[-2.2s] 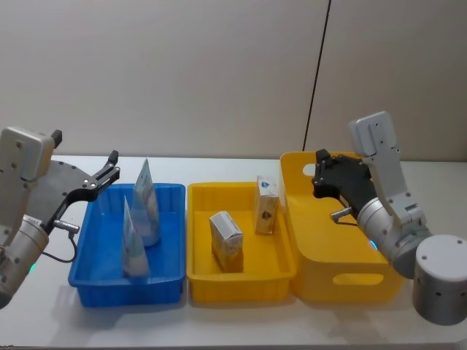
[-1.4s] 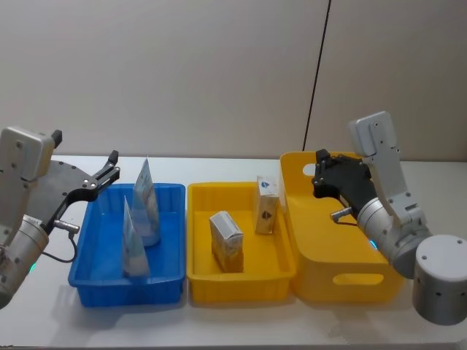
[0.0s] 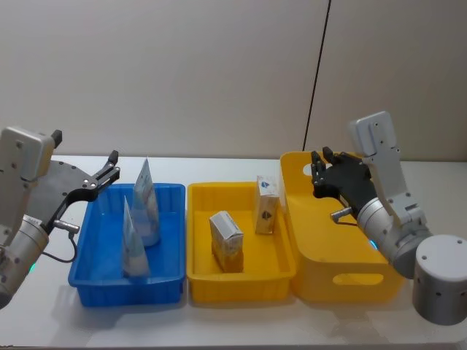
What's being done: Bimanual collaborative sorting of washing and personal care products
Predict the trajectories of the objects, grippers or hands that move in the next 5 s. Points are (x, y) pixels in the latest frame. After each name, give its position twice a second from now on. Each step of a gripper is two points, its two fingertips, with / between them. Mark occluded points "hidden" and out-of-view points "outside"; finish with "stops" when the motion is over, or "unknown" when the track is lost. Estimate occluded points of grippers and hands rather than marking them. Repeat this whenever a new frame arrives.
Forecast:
robot's right gripper: (315, 153)/(322, 150) (303, 157)/(331, 145) (294, 159)/(338, 141) (278, 159)/(320, 145) (250, 172)/(291, 157) (232, 196)/(270, 177) (214, 213)/(251, 192) (214, 220)/(250, 197) (214, 229)/(249, 207) (214, 234)/(249, 213) (209, 237)/(243, 216)

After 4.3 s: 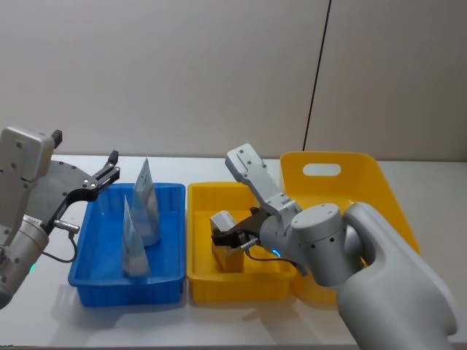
white and orange carton: (227, 242) (227, 242) (228, 241) (228, 241) (228, 241) (229, 240) (231, 239) (232, 233) (229, 212) (235, 165) (279, 123)
robot's right gripper: (214, 233)/(249, 211) (210, 236)/(245, 215) (210, 235)/(237, 219) (217, 231)/(229, 223) (217, 231)/(229, 224) (217, 231)/(229, 223) (218, 230)/(230, 223) (221, 224)/(233, 216) (217, 205)/(230, 198) (222, 153)/(235, 147) (270, 105)/(284, 98)

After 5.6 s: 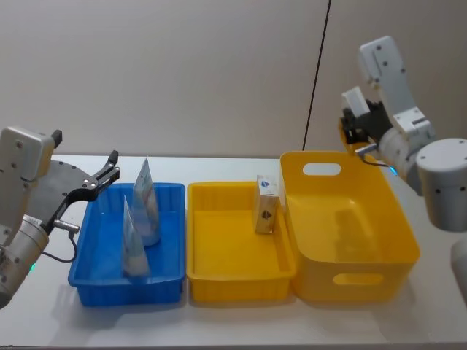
white and orange carton: (357, 122) (364, 133) (359, 140) (330, 217) (319, 234) stops
robot's left gripper: (62, 134)/(114, 155) (62, 134)/(114, 155) (62, 134)/(114, 155) (62, 134)/(114, 155) (63, 136)/(115, 157) (76, 159)/(127, 177) (81, 187)/(130, 205) (92, 207)/(141, 227) (99, 216)/(147, 238) (104, 213)/(151, 235) (115, 216)/(160, 239)
robot's right gripper: (347, 110)/(362, 104) (355, 122)/(369, 116) (351, 128)/(365, 122) (341, 132)/(372, 121) (335, 135)/(378, 119) stops

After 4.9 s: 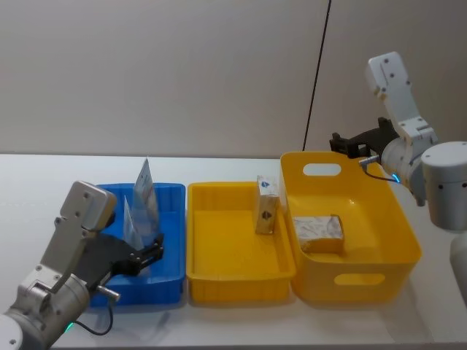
robot's left gripper: (114, 215)/(159, 238) (119, 217)/(163, 240) (121, 220)/(164, 243) (121, 219)/(164, 242) (116, 216)/(158, 238) (117, 218)/(159, 239) (123, 221)/(155, 237) (133, 227)/(145, 233) stops

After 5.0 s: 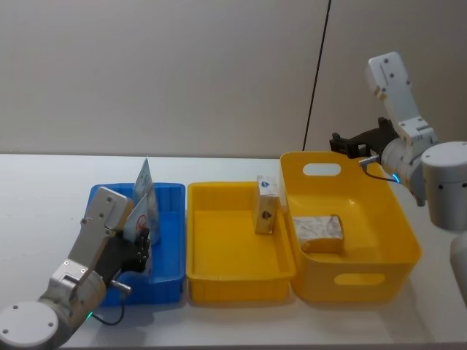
light blue and white tube: (137, 238) (137, 207) (149, 154) (160, 101) (170, 65) (177, 55) (182, 50) (183, 54) (183, 58) stops
robot's left gripper: (134, 228)/(144, 233) (137, 186)/(147, 191) (147, 133)/(157, 139) (163, 79)/(173, 86) (167, 34)/(178, 44) (176, 25)/(187, 35) (182, 27)/(192, 36) (181, 32)/(192, 41) (183, 36)/(194, 45) (182, 39)/(193, 48) (181, 40)/(191, 49)
robot's right gripper: (335, 136)/(378, 120) (335, 136)/(378, 120) (335, 136)/(378, 120) (332, 134)/(375, 117) (313, 128)/(353, 108) (294, 129)/(332, 105) (273, 130)/(311, 102) (227, 127)/(264, 95) (202, 126)/(237, 91) (187, 127)/(221, 91) (177, 119)/(211, 83)

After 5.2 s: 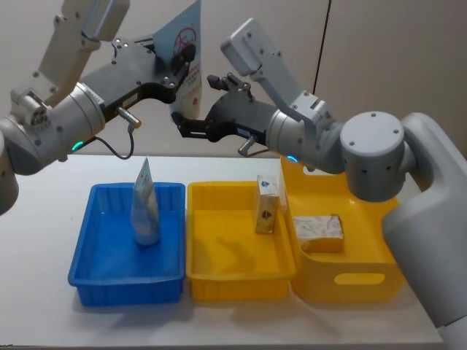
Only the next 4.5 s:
light blue and white tube: (181, 61) (179, 60) (179, 59) (179, 59) (179, 59) (181, 58) (199, 52) (253, 49) (298, 64) (316, 79)
robot's left gripper: (180, 40)/(191, 49) (179, 40)/(189, 49) (177, 39)/(188, 48) (177, 39)/(188, 48) (176, 37)/(190, 49) (167, 28)/(201, 57) (160, 24)/(206, 62) stops
robot's right gripper: (172, 116)/(207, 80) (162, 112)/(196, 76) (163, 104)/(186, 80) (163, 103)/(184, 80) (162, 103)/(184, 80) (162, 103)/(184, 80) (180, 93)/(203, 71) (235, 84)/(261, 65) (283, 104)/(308, 88) (310, 133)/(335, 120)

